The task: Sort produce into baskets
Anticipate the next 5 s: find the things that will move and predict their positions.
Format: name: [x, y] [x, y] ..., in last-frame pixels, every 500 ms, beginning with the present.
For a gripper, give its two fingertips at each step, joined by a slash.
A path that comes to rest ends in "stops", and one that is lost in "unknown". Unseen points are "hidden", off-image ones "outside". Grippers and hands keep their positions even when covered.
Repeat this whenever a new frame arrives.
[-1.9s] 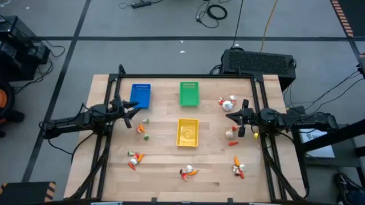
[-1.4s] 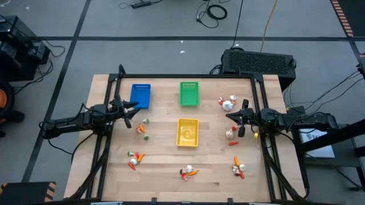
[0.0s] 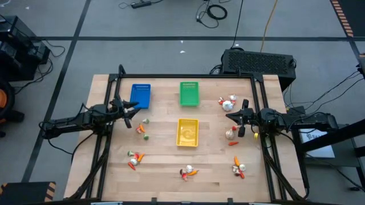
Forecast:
robot's left gripper: [140, 104]/[142, 109] [140, 104]/[142, 109] [140, 104]/[142, 109] [140, 104]/[142, 109] [142, 107]/[143, 112] [148, 117]/[148, 123] [144, 122]/[144, 128] [145, 126]/[144, 132] [147, 129]/[144, 140] stops
robot's right gripper: [225, 115]/[225, 115] [225, 115]/[225, 115] [225, 115]/[225, 115] [227, 111]/[227, 111] [227, 106]/[227, 106] [210, 115]/[211, 111] [200, 130]/[200, 124] [197, 131]/[197, 125] [197, 131]/[197, 125] [195, 134]/[195, 128] [195, 133]/[195, 128]

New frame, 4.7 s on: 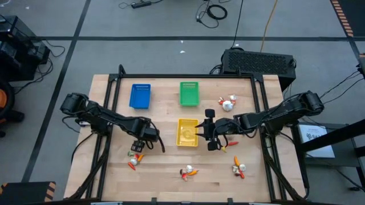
robot's left gripper: [146, 131]/[143, 142] [147, 131]/[144, 141] [146, 134]/[144, 139] [158, 133]/[157, 136] [187, 128]/[186, 131] [190, 128]/[189, 132] [190, 127]/[188, 135] [191, 129]/[189, 137] [191, 144]/[189, 154] [191, 165]/[188, 175] [190, 176]/[187, 186]
robot's right gripper: [195, 133]/[195, 128] [195, 133]/[195, 128] [195, 133]/[195, 128] [199, 133]/[198, 127] [205, 130]/[205, 125] [205, 130]/[205, 125] [205, 131]/[205, 125] [205, 131]/[205, 125] [205, 131]/[205, 125] [205, 131]/[205, 125] [207, 143]/[206, 137]

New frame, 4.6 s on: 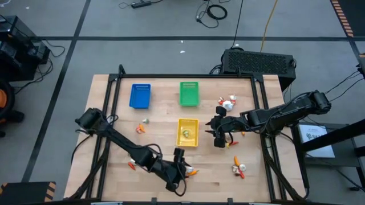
robot's left gripper: [191, 167]/[189, 177] [190, 176]/[186, 186] [189, 174]/[186, 182] [188, 174]/[185, 182] [187, 175]/[185, 181] [188, 170]/[186, 174] [187, 138]/[187, 142] [189, 130]/[188, 134] [188, 128]/[188, 133] [183, 126]/[182, 135] [152, 136]/[153, 145]
robot's right gripper: [205, 131]/[206, 125] [207, 145]/[206, 139] [208, 148]/[207, 142] [208, 148]/[207, 142] [208, 148]/[207, 142] [208, 148]/[207, 142] [208, 154]/[207, 148] [208, 152]/[207, 146] [205, 146]/[205, 140] stops

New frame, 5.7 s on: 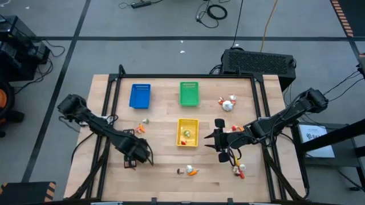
green toy broccoli: [187, 133] [187, 133] [187, 133] [187, 133] [187, 133] [187, 133] hidden hidden [190, 141] stops
robot's left gripper: [130, 146]/[131, 154] [129, 148]/[129, 156] [131, 149]/[130, 157] [130, 150]/[129, 156] [131, 149]/[131, 153] [163, 139]/[163, 143] [189, 131]/[189, 135] [190, 129]/[191, 134] [190, 126]/[191, 133] [203, 104]/[205, 111] [219, 91]/[220, 97]
robot's right gripper: [204, 145]/[204, 139] [204, 145]/[203, 138] [204, 145]/[203, 138] [204, 145]/[203, 138] [204, 145]/[203, 138] [204, 144]/[203, 138] [210, 143]/[209, 137] [209, 138]/[208, 132] [212, 137]/[211, 132] [218, 135]/[218, 129] [223, 134]/[224, 128]

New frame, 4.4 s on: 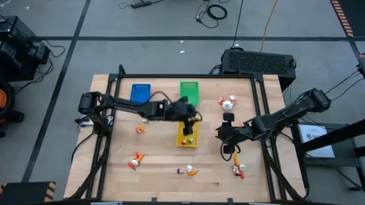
robot's left gripper: [200, 110]/[201, 118] [218, 89]/[219, 95] [215, 90]/[217, 97] [208, 100]/[208, 106] [195, 102]/[195, 109] [180, 114]/[180, 121] [179, 118]/[179, 125] [178, 118]/[178, 125] [181, 119]/[181, 127] [183, 120]/[182, 127] [183, 122]/[182, 129]
robot's right gripper: [216, 136]/[216, 130] [222, 134]/[223, 128] [229, 123]/[231, 117] [231, 128]/[233, 122] [234, 130]/[235, 124] [236, 138]/[237, 133] [235, 136]/[235, 130] [225, 121]/[226, 112] [219, 99]/[224, 92] [218, 100]/[223, 95] [220, 101]/[223, 98]

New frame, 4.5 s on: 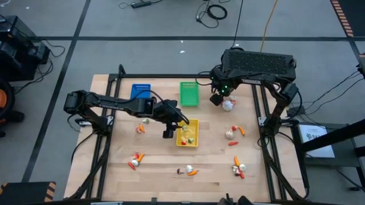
pale toy mushroom: [233, 98] [233, 98] [233, 98] [233, 98] [232, 97] hidden [197, 124] stops
robot's left gripper: [183, 120]/[182, 127] [183, 122]/[182, 129] [183, 122]/[182, 129] [183, 122]/[182, 129] [185, 126]/[184, 133] [192, 127]/[192, 134] [193, 131]/[193, 136] [194, 125]/[194, 130] [194, 123]/[195, 128] [194, 121]/[195, 126] [194, 121]/[194, 124]
robot's right gripper: [218, 100]/[223, 95] [220, 101]/[223, 98] [219, 100]/[222, 97] [220, 99]/[221, 98] [217, 102]/[217, 101] [205, 121]/[205, 120] [199, 125]/[200, 124] [198, 124]/[198, 124] [196, 124]/[196, 123] stops

